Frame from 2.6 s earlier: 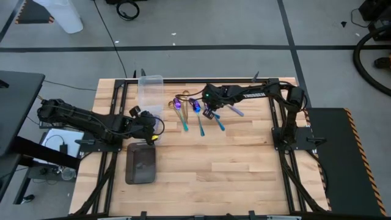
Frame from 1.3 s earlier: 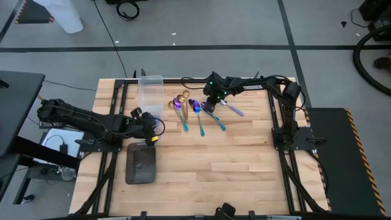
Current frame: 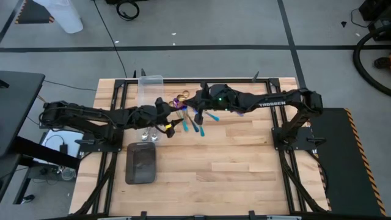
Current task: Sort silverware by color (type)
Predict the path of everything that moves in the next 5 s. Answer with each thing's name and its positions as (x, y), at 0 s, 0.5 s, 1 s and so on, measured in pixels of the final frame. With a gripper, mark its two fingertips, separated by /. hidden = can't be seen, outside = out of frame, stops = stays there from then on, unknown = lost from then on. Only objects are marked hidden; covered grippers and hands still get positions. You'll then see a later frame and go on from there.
iridescent spoon with teal handle: (188, 117) (183, 116) (176, 109) (169, 102) (153, 90) (150, 88) (150, 89) (152, 91) stops
robot's left gripper: (180, 109)/(184, 119) (182, 110)/(185, 117) (184, 114)/(185, 114) (173, 103)/(173, 104) (158, 87)/(158, 87) (151, 84)/(152, 85) (150, 88)/(151, 88) (149, 93)/(149, 93) (147, 91)/(149, 93) (157, 86)/(159, 89) (168, 98)/(169, 102)
robot's right gripper: (183, 103)/(183, 102) (180, 101)/(180, 101) (179, 102)/(179, 102) (187, 107)/(188, 100) (192, 116)/(194, 109) (193, 117)/(195, 111) (192, 118)/(194, 112) (192, 118)/(194, 112) (192, 118)/(194, 112) (202, 115)/(205, 109) (204, 117)/(207, 112)

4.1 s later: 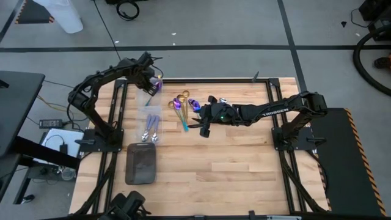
iridescent spoon with teal handle: (199, 117) (199, 117) (199, 117) (199, 117) (197, 118) (195, 115) (192, 112) (193, 105) (194, 101) (192, 100) (190, 99)
robot's left gripper: (147, 89)/(149, 91) (160, 88)/(162, 91) (169, 101)/(171, 104) (169, 111)/(170, 114) (164, 112)/(166, 115) (163, 120)/(164, 123) (173, 115)/(174, 119) (180, 101)/(183, 108) (181, 90)/(186, 98) (184, 89)/(188, 95) (185, 89)/(185, 89)
robot's right gripper: (192, 118)/(194, 112) (203, 115)/(206, 109) (202, 120)/(205, 115) (197, 119)/(200, 115) (198, 121)/(200, 118) (201, 118)/(201, 117) (195, 111)/(195, 111) (194, 105)/(195, 104) (196, 99)/(197, 98) (195, 100)/(195, 99) (191, 102)/(193, 100)

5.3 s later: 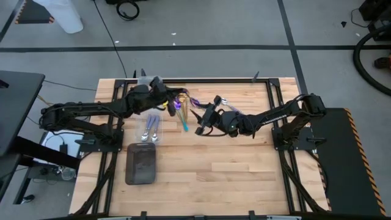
iridescent spoon with teal handle: (188, 98) (164, 91) (151, 92) (151, 95) stops
robot's left gripper: (181, 88)/(182, 89) (163, 83)/(163, 83) (149, 80)/(149, 80) (150, 86)/(150, 87) (147, 83)/(149, 85) (156, 85)/(159, 90) (165, 91)/(168, 96) (165, 97)/(168, 103) (165, 101)/(168, 107) stops
robot's right gripper: (190, 110)/(194, 103) (194, 120)/(197, 113) (194, 118)/(198, 111) (194, 118)/(197, 112) (194, 119)/(198, 112) (195, 118)/(198, 112) (186, 115)/(189, 110) (182, 112)/(186, 108) (187, 114)/(189, 112) (190, 116)/(191, 115) (191, 116)/(191, 116)

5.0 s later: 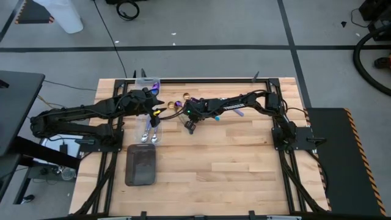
gold spoon: (189, 111) (189, 109) (185, 107) (177, 107) (172, 107) (171, 108) (169, 109) (166, 113) (163, 122) (157, 126) (149, 135)
robot's left gripper: (164, 103)/(166, 108) (164, 103)/(166, 108) (165, 104)/(167, 110) (170, 106)/(172, 111) (175, 105)/(176, 111) (174, 104)/(174, 106) (174, 104)/(174, 105) (172, 113)/(172, 114) (168, 120)/(168, 120) (162, 127)/(162, 127) (150, 136)/(151, 137)
robot's right gripper: (191, 116)/(191, 116) (192, 116)/(192, 115) (193, 110)/(193, 109) (182, 107)/(183, 106) (175, 108)/(176, 107) (175, 108)/(175, 107) (176, 111)/(178, 106) (190, 114)/(193, 107) (194, 112)/(197, 106) (189, 113)/(191, 107) (187, 114)/(189, 107)

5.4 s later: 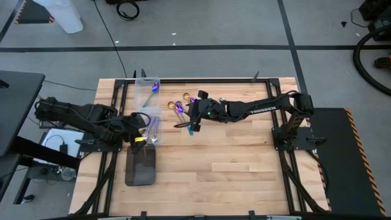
gold spoon: (144, 142) (141, 150) (142, 161) (143, 167) stops
robot's left gripper: (146, 143)/(146, 143) (142, 153)/(143, 153) (139, 163)/(139, 164) (140, 165)/(141, 166) (144, 166)/(144, 167) (143, 165)/(144, 167) (144, 162)/(146, 166) (151, 151)/(153, 156) (153, 147)/(154, 152) (153, 149)/(155, 154) (163, 132)/(164, 137)
robot's right gripper: (184, 112)/(186, 105) (184, 110)/(186, 104) (184, 108)/(186, 102) (183, 109)/(185, 103) (183, 110)/(185, 104) (183, 111)/(185, 104) (184, 113)/(185, 107) (191, 115)/(193, 110) (193, 120)/(195, 115) (196, 119)/(196, 119) (196, 115)/(196, 115)

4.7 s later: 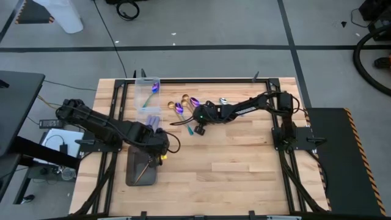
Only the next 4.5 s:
iridescent spoon with teal handle: (184, 117) (184, 117) (184, 117) (185, 119) (186, 123) (188, 126) (188, 126) (188, 126) (190, 129) (192, 133)
robot's left gripper: (157, 147)/(158, 152) (167, 128)/(169, 133) (168, 128)/(169, 134) (168, 129)/(169, 135) (168, 132)/(168, 137) (174, 136)/(174, 142) (173, 135)/(173, 139) (169, 129)/(170, 133) (168, 129)/(169, 134) (165, 130)/(166, 134)
robot's right gripper: (197, 119)/(197, 119) (196, 113)/(196, 113) (194, 121)/(195, 119) (200, 123)/(202, 120) (203, 123)/(203, 123) (203, 120)/(203, 120) (192, 120)/(193, 118) (189, 119)/(191, 115) (190, 119)/(191, 118) (190, 113)/(190, 112)

